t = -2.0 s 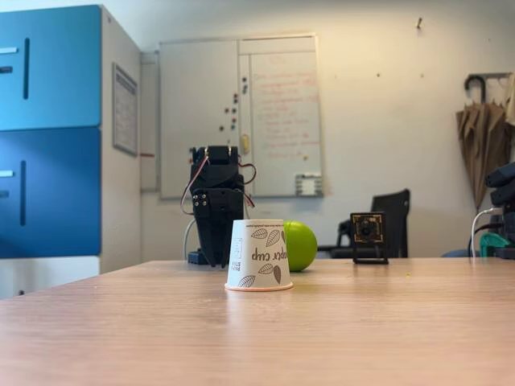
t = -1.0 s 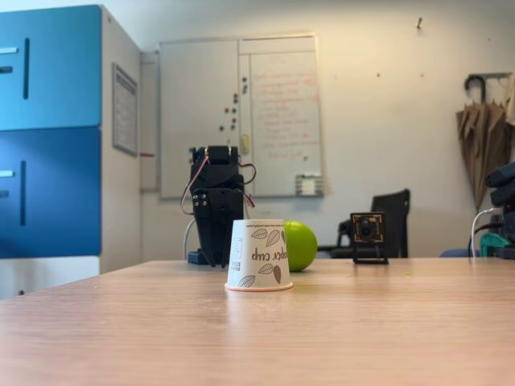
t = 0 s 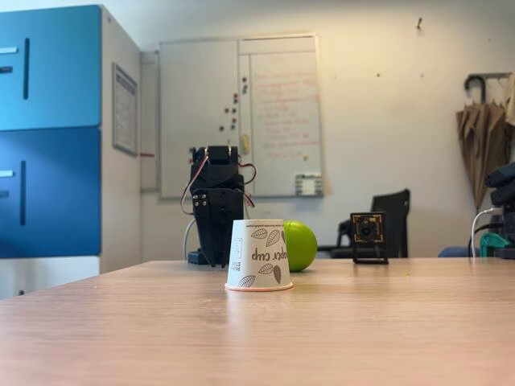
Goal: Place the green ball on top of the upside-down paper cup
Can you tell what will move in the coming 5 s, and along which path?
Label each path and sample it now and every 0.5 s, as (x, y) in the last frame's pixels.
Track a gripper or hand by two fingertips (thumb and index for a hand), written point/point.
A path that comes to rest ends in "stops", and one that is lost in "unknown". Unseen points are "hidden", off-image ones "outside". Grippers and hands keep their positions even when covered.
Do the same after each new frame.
human hand: outside (508, 153)/(486, 155) (500, 187)/(478, 180) (497, 166)/(476, 162) (502, 137)/(482, 138) (505, 123)/(490, 125) outside outside outside outside outside
gripper: (219, 264)/(219, 264) (219, 264)/(219, 264) (216, 264)/(216, 264) (226, 258)/(225, 258) (233, 191)/(232, 191) (282, 168)/(262, 168) (324, 207)/(273, 209) (319, 231)/(260, 233) (318, 246)/(259, 248) (317, 260)/(275, 262) (314, 260)/(282, 262)

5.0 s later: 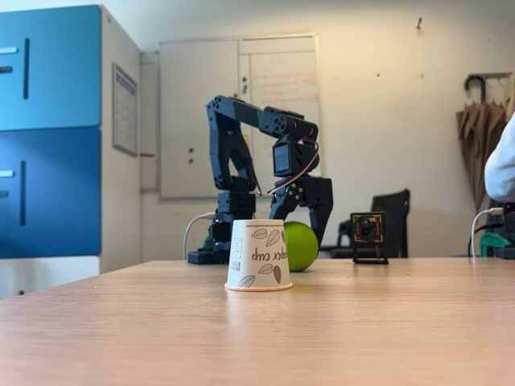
green ball: (295, 246) (297, 244) (297, 150) (273, 121) (260, 151) (259, 175) (259, 191) stops
gripper: (314, 260)/(282, 262) (313, 236)/(281, 239) (324, 159)/(287, 167) (298, 114)/(256, 126) (287, 161)/(244, 172) (285, 199)/(243, 207) (290, 202)/(227, 215) (291, 190)/(217, 207) (307, 64)/(245, 87) (216, 141)/(215, 141) (210, 241)/(210, 241)

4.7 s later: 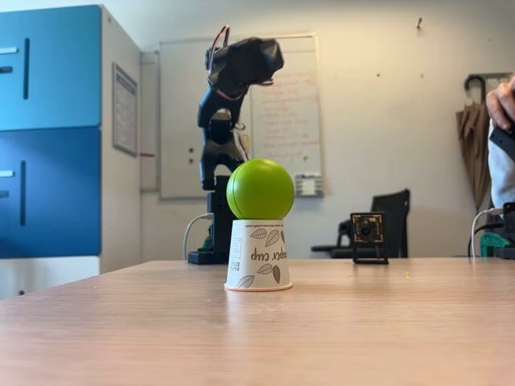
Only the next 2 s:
human hand: (501, 123)/(507, 128) (505, 136)/(500, 135) (509, 147)/(494, 142) outside outside
gripper: (207, 193)/(207, 193) (213, 261)/(212, 261) stops

